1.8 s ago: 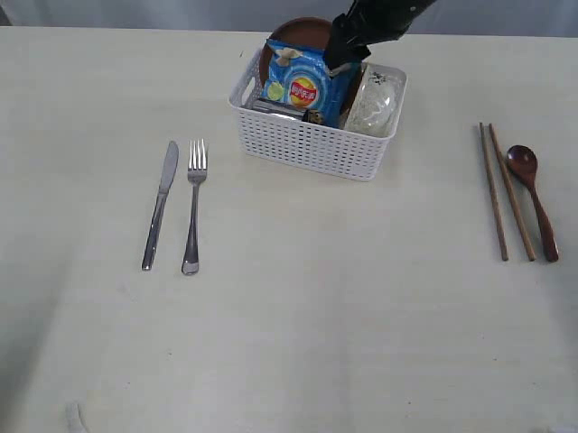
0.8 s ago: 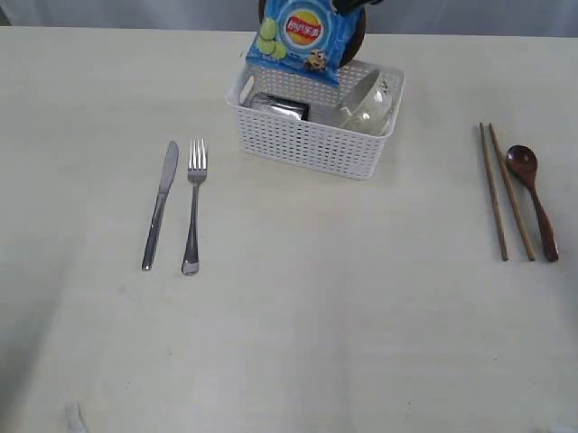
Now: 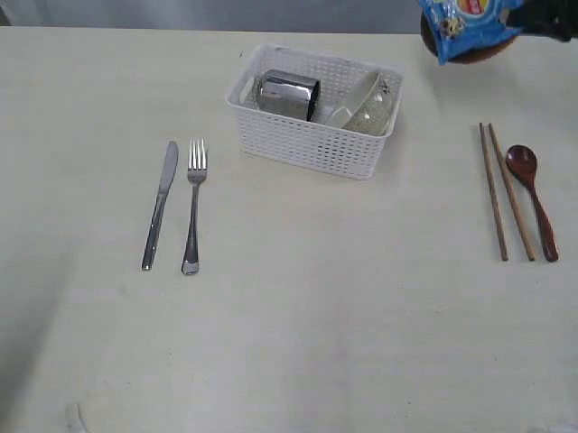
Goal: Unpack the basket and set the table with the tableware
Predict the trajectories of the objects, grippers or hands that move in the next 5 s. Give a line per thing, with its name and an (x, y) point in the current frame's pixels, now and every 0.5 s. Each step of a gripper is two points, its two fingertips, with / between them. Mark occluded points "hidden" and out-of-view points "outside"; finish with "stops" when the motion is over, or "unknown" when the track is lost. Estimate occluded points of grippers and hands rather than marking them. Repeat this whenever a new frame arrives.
blue chip bag: (470, 16) (461, 65) (468, 69) (472, 77) stops
brown wooden plate: (471, 25) (467, 73) (472, 78) (471, 90) stops
pale ceramic bowl: (364, 110) (364, 110) (364, 110) (364, 110) (364, 110) (364, 110) (364, 110) (364, 110) (352, 57) (336, 31) (309, 131)
robot's right gripper: (505, 17)/(510, 23) (494, 77)/(498, 84) (499, 89)/(504, 96) (506, 77)/(521, 93) (544, 10)/(562, 26) outside (328, 48)/(358, 48) (369, 77)/(399, 72) (381, 50)/(384, 50) outside (324, 160)/(327, 159)

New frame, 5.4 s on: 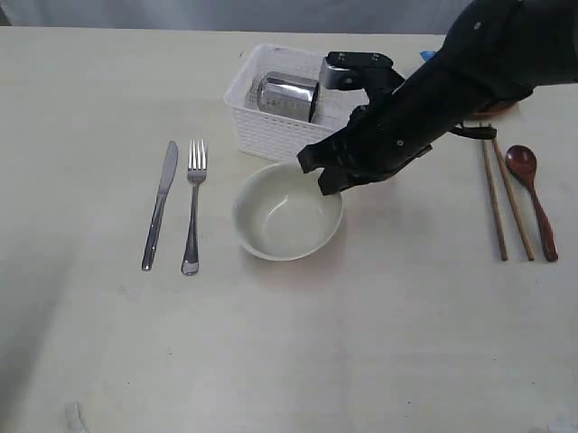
steel cup: (289, 97) (289, 97) (289, 97) (289, 97) (290, 97) (291, 97) (295, 75) (257, 56) (174, 53) (164, 49) (191, 93)
robot's right gripper: (325, 187)/(328, 186) (316, 170)/(345, 165) outside/(311, 0) (304, 65)/(331, 80) (302, 69)/(327, 85) (295, 80)/(318, 97) (298, 68)/(301, 70) (253, 2)/(257, 3) (154, 50)/(158, 49) (165, 85)/(169, 84) (166, 91)/(169, 89)

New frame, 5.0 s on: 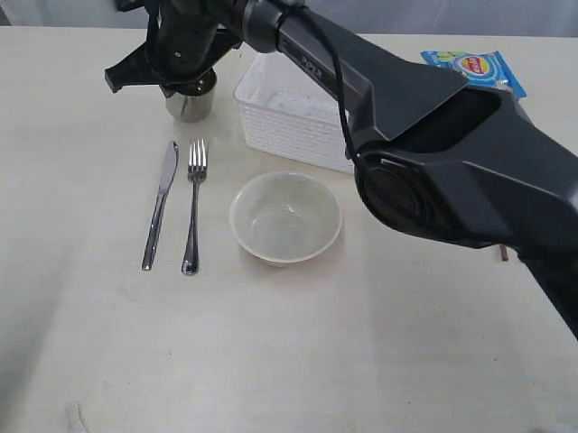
robot's right gripper: (166, 91)/(169, 89) (169, 100)/(172, 99) (160, 101)/(178, 94) (148, 93)/(178, 82) (139, 61)/(169, 52) (110, 18)/(110, 18) outside outside (179, 77)/(179, 77) (385, 26)/(385, 26) outside

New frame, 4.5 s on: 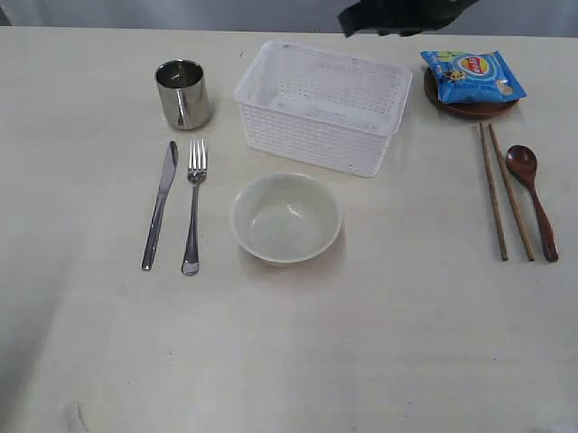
dark red wooden spoon: (535, 198) (535, 198) (535, 198) (535, 198) (535, 198) (536, 199) (534, 182) (488, 126) (334, 181) (325, 200) (316, 218)
robot's right gripper: (385, 26)/(385, 26) outside (534, 151)/(534, 151) (545, 191)/(545, 191) (532, 183)/(557, 183) (524, 200)/(554, 199) (535, 209)/(543, 209) (471, 113)/(481, 112) (334, 211)/(341, 206) (327, 223)/(335, 218) (311, 224)/(318, 219)

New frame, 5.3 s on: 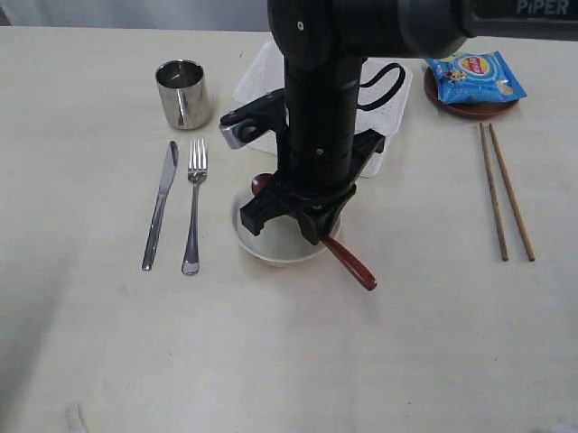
dark red wooden spoon: (311, 229) (312, 246) (305, 244) stops
wooden chopstick: (493, 192) (493, 192) (493, 192) (493, 192) (493, 192) (493, 182) (492, 151) (414, 120) (309, 185) (281, 216) (279, 218)
robot's right gripper: (313, 239)/(320, 234) (307, 244)/(325, 230) (300, 166)/(327, 146) (473, 117)/(508, 112) (485, 165)/(517, 171) (481, 190)/(511, 193) (488, 203)/(493, 204) (435, 103)/(440, 103) (293, 205)/(298, 204) (280, 223)/(284, 223) (278, 223)/(283, 223)

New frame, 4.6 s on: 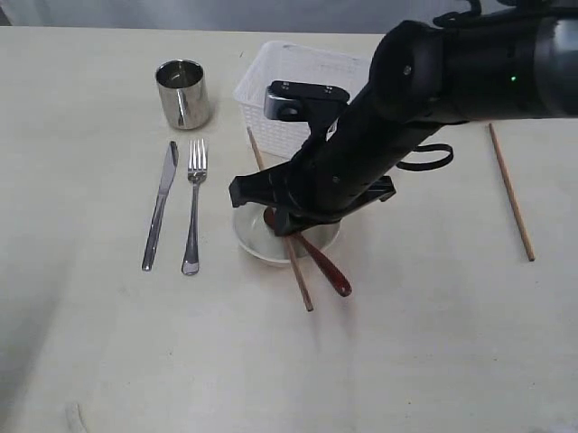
wooden chopstick: (511, 192) (511, 192) (511, 192) (511, 192) (511, 192) (511, 192) (511, 192) (511, 192) (510, 162) (509, 111) (406, 121)
robot's right gripper: (280, 228)/(285, 227) (278, 222)/(283, 221) (278, 226)/(283, 226) (278, 227)/(283, 227) (263, 219)/(294, 217) (380, 95)/(414, 95) (516, 165)/(549, 172) (504, 204)/(534, 210) (512, 207)/(517, 207) (507, 120)/(512, 121) (325, 162)/(330, 161)

